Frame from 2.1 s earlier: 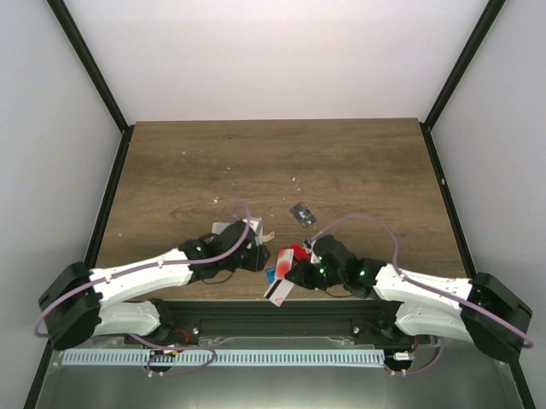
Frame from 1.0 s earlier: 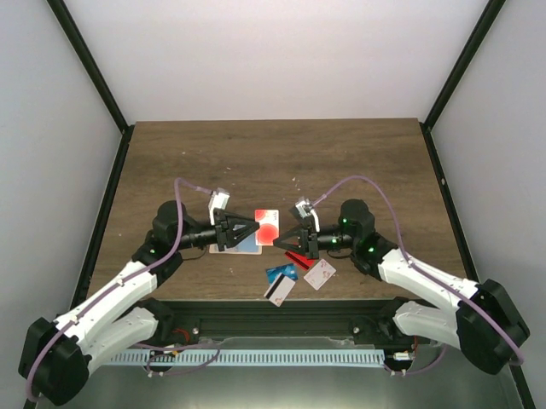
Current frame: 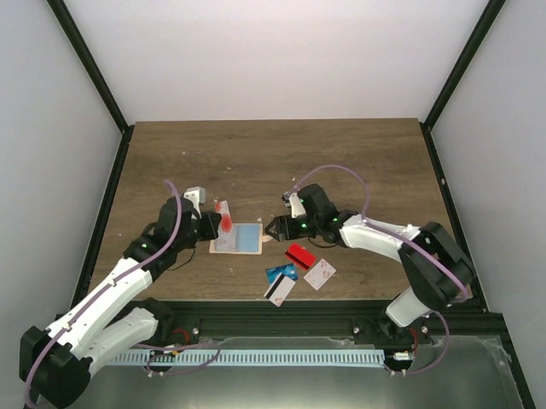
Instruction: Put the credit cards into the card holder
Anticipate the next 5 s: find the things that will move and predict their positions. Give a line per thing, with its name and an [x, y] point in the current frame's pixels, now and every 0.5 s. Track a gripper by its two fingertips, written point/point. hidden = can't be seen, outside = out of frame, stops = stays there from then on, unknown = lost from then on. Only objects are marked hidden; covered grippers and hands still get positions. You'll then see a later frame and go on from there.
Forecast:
white card with red circles: [224, 217] [221, 221] [234, 227] [236, 232] [238, 236] [240, 241] [240, 242] [242, 236] [244, 234] [246, 234] [250, 234]
robot's left gripper: [220, 216]/[220, 216] [218, 219]/[219, 219] [230, 225]/[231, 225] [235, 229]/[235, 229] [234, 232]/[234, 232] [235, 238]/[236, 238] [235, 238]/[236, 238] [237, 233]/[238, 233] [241, 229]/[241, 229] stops
robot's right gripper: [265, 231]/[280, 228] [268, 233]/[269, 233] [279, 226]/[280, 226] [278, 224]/[285, 223] [260, 218]/[261, 217] [261, 232]/[261, 232] [261, 231]/[261, 231] [261, 231]/[261, 231] [265, 226]/[268, 225] [275, 236]/[275, 236] [270, 240]/[270, 240]

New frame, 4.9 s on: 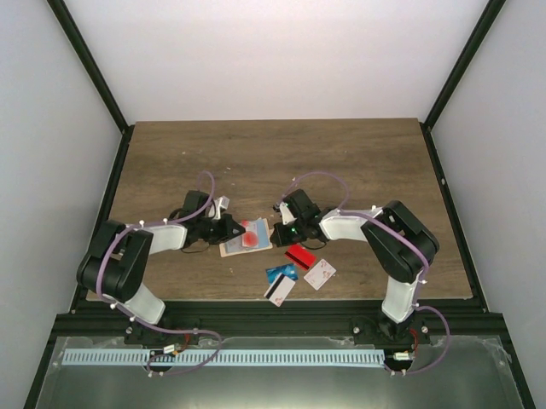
robot's right gripper: [271, 240]/[271, 240] [269, 242]/[269, 242] [269, 242]/[269, 242] [269, 242]/[269, 242] [269, 242]/[269, 242] [269, 242]/[269, 242] [270, 241]/[270, 241] [258, 231]/[262, 232] [258, 234]/[265, 236] [254, 230]/[262, 231] [252, 228]/[258, 230]

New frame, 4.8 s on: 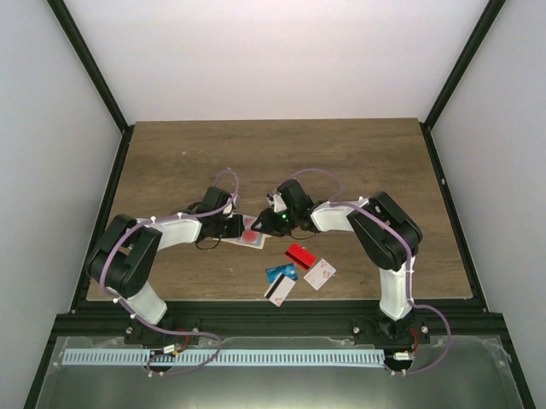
white card with red circles: [250, 230] [250, 230] [258, 228] [263, 228] [261, 227] [253, 227] stops
beige card holder with clear sleeves: [241, 230] [241, 230] [250, 228] [256, 227] stops
robot's left gripper: [243, 228]/[243, 228] [243, 228]/[244, 228] [230, 225]/[233, 224] [223, 227]/[226, 227] [230, 226]/[232, 226] [232, 230]/[234, 230] [223, 234]/[225, 234] [254, 248]/[257, 249] [265, 271]/[268, 272] [269, 286]/[272, 288] [273, 293]/[276, 294]
robot's right gripper: [252, 228]/[259, 230] [253, 230]/[253, 230] [262, 227]/[262, 227] [266, 225]/[270, 225] [258, 225]/[266, 227] [238, 221]/[251, 223] [236, 223]/[250, 225] [272, 254]/[289, 256] [278, 297]/[294, 302] [277, 297]/[290, 304] [278, 298]/[286, 303]

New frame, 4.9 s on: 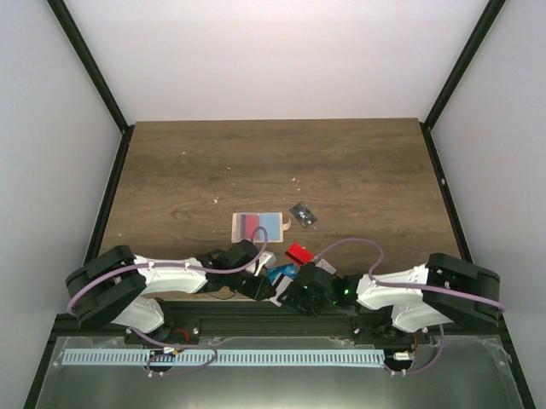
white card with black stripe: [281, 290] [281, 290] [281, 290] [284, 280] [289, 256] [294, 232] [279, 232] [271, 232] [252, 215] stops
robot's left gripper: [272, 293]/[275, 294] [275, 293]/[278, 294] [263, 280]/[271, 283] [273, 289]/[279, 292] [272, 287]/[278, 290] [252, 232]/[263, 235] [268, 230]/[273, 235] [271, 229]/[271, 229] [250, 215]/[250, 215] stops
robot's right gripper: [278, 298]/[286, 303] [276, 299]/[283, 303] [276, 299]/[282, 303] [276, 298]/[282, 303] [280, 294]/[280, 294] [287, 247]/[287, 247] [276, 247]/[276, 247] [270, 246]/[276, 240] [275, 231]/[292, 230] [279, 224]/[291, 223] [286, 223]/[286, 223]

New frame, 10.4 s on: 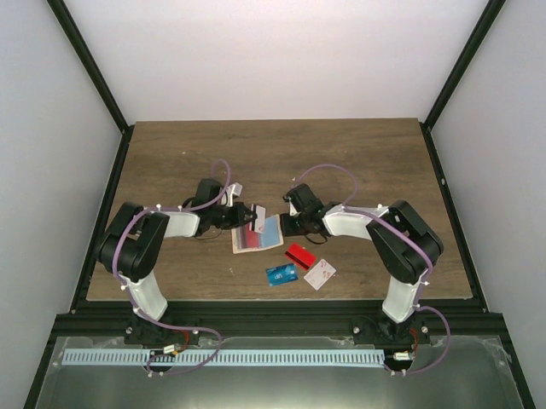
white card with black stripe: [257, 218] [257, 221] [258, 220] [259, 221] [263, 226] [265, 227] stops
robot's left gripper: [256, 216]/[256, 215] [255, 218]/[256, 218] [256, 217]/[256, 217] [257, 218]/[257, 218] [261, 224]/[261, 224] [264, 226]/[264, 225] stops
robot's right gripper: [281, 227]/[285, 227] [282, 227]/[289, 226] [281, 238]/[283, 237] stops

